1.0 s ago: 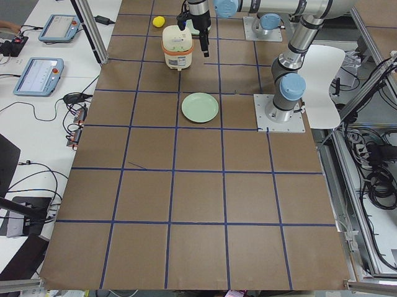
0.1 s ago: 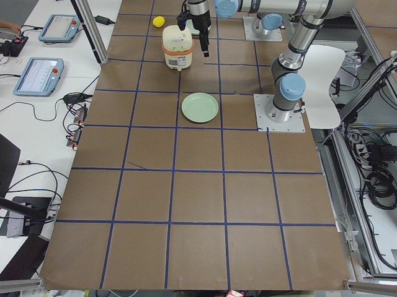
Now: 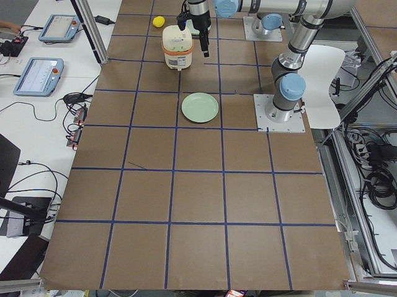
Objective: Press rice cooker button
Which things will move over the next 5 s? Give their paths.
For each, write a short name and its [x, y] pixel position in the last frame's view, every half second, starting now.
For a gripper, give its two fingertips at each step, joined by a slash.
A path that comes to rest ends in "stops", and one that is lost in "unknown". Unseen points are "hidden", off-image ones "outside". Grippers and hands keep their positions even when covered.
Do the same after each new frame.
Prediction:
left gripper: outside outside [180, 19]/[181, 19] [175, 22]/[176, 22] [173, 24]/[175, 24] [173, 27]/[174, 27] [173, 28]/[174, 28] outside outside outside outside

